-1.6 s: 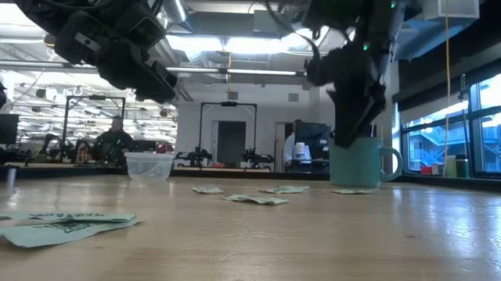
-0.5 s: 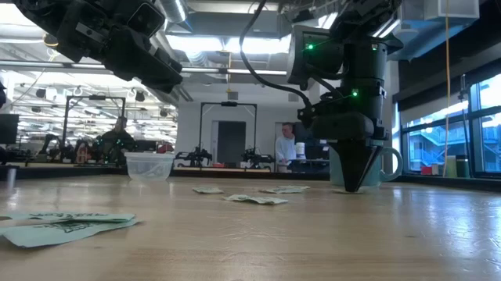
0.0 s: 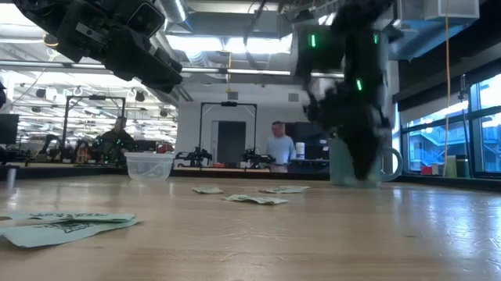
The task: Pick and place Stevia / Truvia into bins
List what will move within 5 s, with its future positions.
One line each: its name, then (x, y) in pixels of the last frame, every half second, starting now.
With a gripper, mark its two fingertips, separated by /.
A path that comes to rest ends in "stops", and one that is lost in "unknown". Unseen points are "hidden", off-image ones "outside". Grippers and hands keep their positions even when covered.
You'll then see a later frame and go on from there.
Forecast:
green sweetener packet: (207, 190) (207, 190) (207, 190) (207, 190) (207, 190) (207, 190) (207, 190) (208, 190) (200, 173) (176, 152) (159, 147)
robot's left gripper: (179, 80)/(170, 75) (175, 87)/(165, 82) (185, 96)/(178, 93) (185, 96)/(178, 93) (185, 96)/(179, 93) (191, 125)/(182, 124) (214, 169)/(205, 171) (206, 191)/(201, 192) (192, 186)/(192, 186) (174, 131)/(174, 131) (156, 143)/(156, 143)
robot's right gripper: (361, 179)/(361, 179) outside outside outside outside outside outside outside stops

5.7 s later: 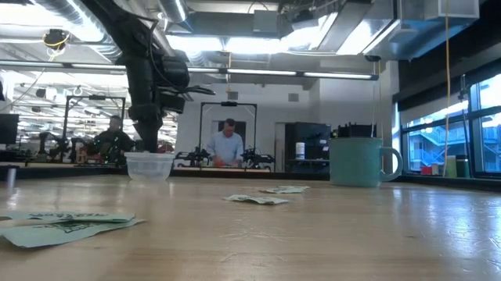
green sweetener packet: (256, 200) (256, 200) (256, 200) (256, 200) (256, 200) (258, 199) (271, 197) (421, 94) hidden hidden hidden
robot's left gripper: (153, 153)/(153, 153) (162, 134)/(161, 134) (180, 79)/(173, 72) (170, 73)/(157, 63) (173, 71)/(163, 61) (174, 72)/(164, 63) stops
robot's right gripper: outside outside (458, 70)/(464, 73) (307, 81)/(310, 85) (272, 113)/(272, 116) (258, 195)/(258, 194) (262, 198)/(262, 198) (378, 78)/(378, 78) outside outside outside

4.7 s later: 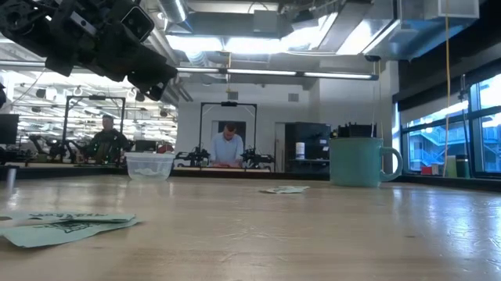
green sweetener packet: (281, 190) (281, 190) (281, 190) (281, 190) (277, 189) (273, 187) (269, 186) (297, 152) (339, 102) hidden hidden
robot's left gripper: (175, 73)/(166, 64) (175, 73)/(166, 64) (175, 73)/(166, 64) (174, 77)/(164, 68) (173, 79)/(163, 70) (173, 79)/(163, 70) (171, 82)/(162, 73) stops
robot's right gripper: outside outside (442, 45)/(448, 48) (291, 99)/(294, 103) (279, 162)/(281, 163) (291, 183)/(292, 183) (289, 200)/(289, 200) (282, 153)/(282, 154) (440, 89)/(440, 89) outside outside

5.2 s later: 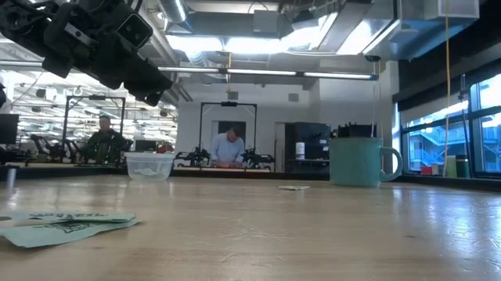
robot's left gripper: (170, 85)/(160, 77) (170, 85)/(160, 77) (170, 85)/(160, 77) (170, 86)/(160, 78) (167, 90)/(157, 83) stops
robot's right gripper: outside outside (438, 121)/(440, 123) (296, 118)/(298, 121) (281, 122)/(285, 124) (292, 177)/(296, 175) (296, 188)/(299, 186) (299, 185)/(299, 185) (400, 125)/(400, 125) outside outside

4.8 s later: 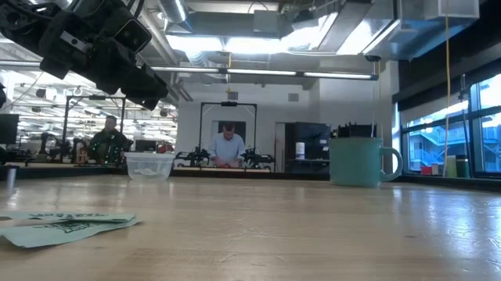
green sweetener packet: (69, 217) (69, 217) (69, 217) (69, 217) (69, 217) (69, 217) (69, 217) (67, 217) (64, 216) (97, 105) (145, 97)
robot's left gripper: (166, 93)/(156, 86) (170, 85)/(160, 78) (170, 86)/(160, 78) (184, 58)/(174, 48) (183, 16)/(170, 4) (169, 24)/(150, 7) (107, 112)/(88, 102) (61, 199)/(36, 198) (45, 239)/(37, 241) (79, 118)/(79, 118) (146, 95)/(146, 95)
robot's right gripper: outside outside outside (426, 59)/(424, 68) (315, 85)/(310, 91) (351, 70)/(342, 81) (390, 61)/(377, 73) (383, 62)/(372, 73) (377, 64)/(366, 74) stops

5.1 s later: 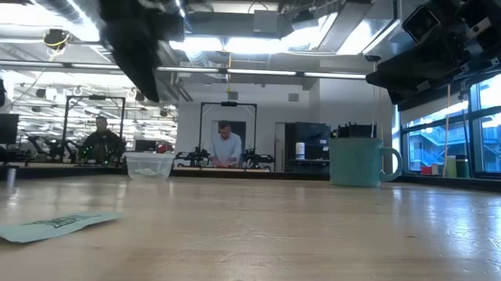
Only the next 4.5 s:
green sweetener packet: (154, 104) (155, 128) (152, 152) (149, 166) (149, 170) stops
robot's left gripper: (154, 103)/(154, 103) (154, 132)/(154, 132) (155, 143)/(155, 143) (149, 159)/(149, 159) (158, 136)/(160, 135) (192, 36)/(184, 24) (157, 29)/(130, 8) (96, 134)/(66, 125) (95, 185)/(63, 185) (91, 234)/(62, 240)
robot's right gripper: (377, 64)/(366, 74) (377, 64)/(367, 74) (380, 73)/(369, 83) stops

